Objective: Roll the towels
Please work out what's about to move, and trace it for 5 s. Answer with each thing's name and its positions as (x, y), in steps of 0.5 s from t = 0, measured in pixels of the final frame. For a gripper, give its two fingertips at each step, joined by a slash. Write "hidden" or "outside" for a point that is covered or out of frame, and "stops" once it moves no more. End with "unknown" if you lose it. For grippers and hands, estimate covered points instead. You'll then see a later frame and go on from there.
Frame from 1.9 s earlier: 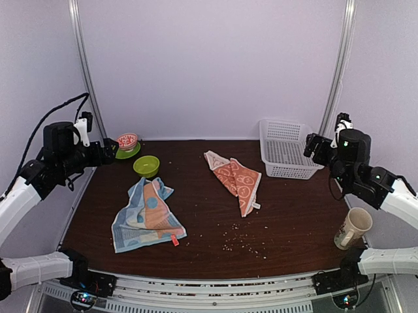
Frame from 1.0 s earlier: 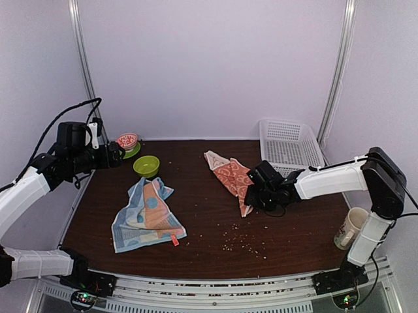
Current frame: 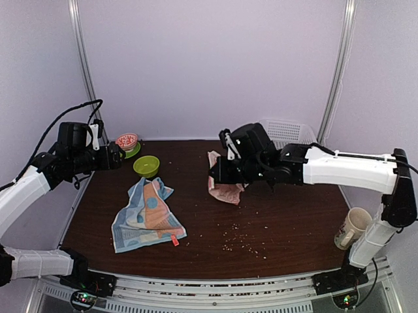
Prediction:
orange bunny-pattern towel: (227, 181) (226, 210) (228, 221) (287, 163) (294, 181) (295, 184) (296, 180) (287, 181) (252, 205) (239, 220) (236, 223)
robot's left gripper: (102, 157)/(125, 154) (100, 156)/(124, 153) (139, 172)/(160, 175) (163, 181)/(184, 192) (208, 192)/(230, 214) (240, 199)/(258, 223) (255, 206)/(267, 229) (235, 204)/(236, 205) (188, 176)/(189, 176) (202, 223)/(202, 224) (199, 218)/(208, 230)
robot's right gripper: (209, 173)/(210, 173) (256, 176)/(256, 176) (279, 205)/(279, 205) (313, 108)/(313, 108) (305, 117)/(305, 117) (311, 122)/(311, 122) (314, 118)/(314, 118) (321, 115)/(321, 115) (285, 155)/(285, 155) (287, 199)/(299, 202) (289, 213)/(300, 217)

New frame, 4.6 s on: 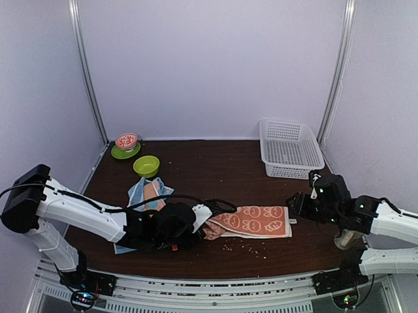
orange bunny-pattern towel: (238, 222) (236, 223) (233, 223) (231, 224) (229, 225) (233, 227) (234, 226) (234, 221) (242, 195) (244, 224) (240, 225)
robot's left gripper: (204, 224)/(204, 224) (194, 213)/(207, 229) (180, 207)/(198, 224) (171, 204)/(190, 220) (160, 196)/(181, 203) (163, 213)/(180, 213) (168, 222)/(177, 221) (171, 211)/(172, 211) (121, 166)/(121, 166) (135, 180)/(136, 180) (181, 195)/(181, 195)
robot's right gripper: (287, 202)/(299, 205) (289, 218)/(298, 222) (286, 226)/(291, 228) (287, 230)/(287, 230) (294, 210)/(294, 210) (299, 216)/(299, 216) (300, 215)/(300, 215) (302, 208)/(302, 208) (349, 146)/(349, 146) (337, 161)/(337, 161) (302, 193)/(302, 193)

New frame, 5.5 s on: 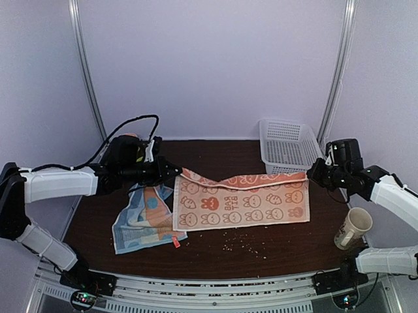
orange bunny-pattern towel: (240, 200) (243, 211) (243, 208) (242, 207) (242, 207) stops
robot's left gripper: (181, 172)/(181, 171) (175, 204)/(175, 204) (183, 190)/(183, 190) (188, 191)/(188, 191) (180, 183)/(181, 183) (183, 186)/(183, 186) (182, 202)/(182, 202) (181, 208)/(182, 208) (178, 211)/(179, 211) (180, 216)/(181, 216) (179, 220)/(179, 220)
robot's right gripper: (308, 172)/(308, 172) (308, 198)/(308, 198) (308, 182)/(308, 182) (303, 184)/(303, 184) (304, 179)/(304, 179) (301, 177)/(301, 177) (305, 189)/(305, 189) (307, 190)/(307, 190) (308, 197)/(308, 197) (308, 201)/(308, 201) (309, 203)/(309, 203)

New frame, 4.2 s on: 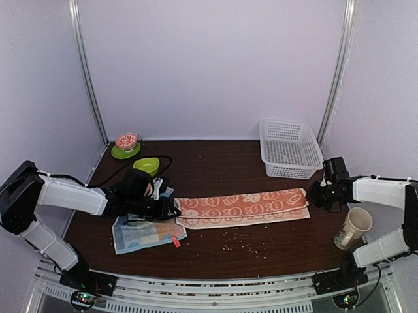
orange bunny-pattern towel: (242, 209) (242, 210) (242, 210) (242, 211) (242, 211) (242, 211) (242, 211) (242, 211) (242, 211) (239, 211) (223, 212)
blue patchwork towel: (147, 220) (147, 220) (147, 220) (147, 220) (147, 220) (147, 220) (133, 218) (129, 217) stops
robot's left gripper: (179, 214)/(180, 214) (179, 218)/(180, 218) (180, 222)/(180, 222) (178, 229)/(182, 229) (166, 217)/(179, 219) (143, 223)/(155, 221) (121, 214)/(121, 214) (102, 186)/(123, 181) (191, 198)/(201, 198) (181, 216)/(189, 216) (159, 217)/(173, 217)
robot's right gripper: (308, 199)/(308, 199) (308, 202)/(308, 202) (309, 204)/(309, 204) (308, 207)/(311, 209) (307, 192)/(317, 198) (288, 189)/(298, 193) (290, 182)/(300, 187) (288, 181)/(301, 186) (289, 180)/(301, 185) (288, 187)/(299, 192) (291, 192)/(302, 198)

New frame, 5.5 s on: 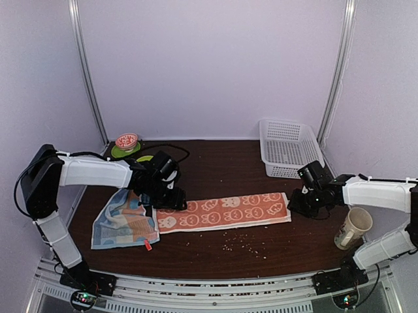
robot's right gripper: (288, 206)/(296, 209) (289, 212)/(293, 214) (290, 212)/(290, 212) (290, 211)/(293, 213) (290, 214)/(291, 214) (290, 212)/(290, 212) (287, 211)/(293, 213) (288, 213)/(289, 214) (290, 209)/(290, 209) (290, 210)/(290, 210) (292, 215)/(292, 215)

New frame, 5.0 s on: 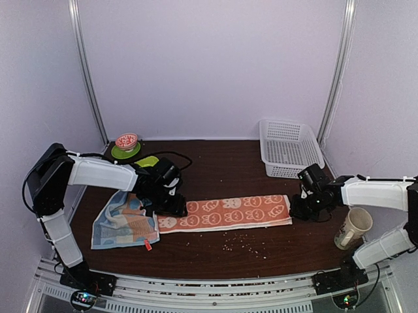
orange bunny-pattern towel: (223, 214) (223, 215) (224, 216) (224, 217) (224, 217) (227, 216) (232, 215) stops
blue patchwork towel: (126, 218) (126, 218) (126, 218) (126, 218) (126, 218) (126, 218) (126, 218) (125, 217) (117, 213) (112, 211) (111, 211)
robot's left gripper: (172, 214)/(187, 215) (172, 214)/(187, 215) (173, 214)/(187, 216) (172, 213)/(187, 215) (161, 215)/(176, 216) (162, 216)/(175, 217) (174, 215)/(191, 217) (139, 220)/(154, 219) (116, 217)/(129, 213) (157, 180)/(174, 179) (193, 215)/(207, 217)
robot's right gripper: (292, 214)/(292, 214) (288, 216)/(288, 216) (294, 224)/(294, 224) (287, 207)/(297, 209) (273, 213)/(281, 215) (278, 213)/(286, 215) (286, 212)/(295, 216) (290, 196)/(300, 201) (298, 193)/(308, 197) (294, 193)/(304, 197) (290, 208)/(301, 212)

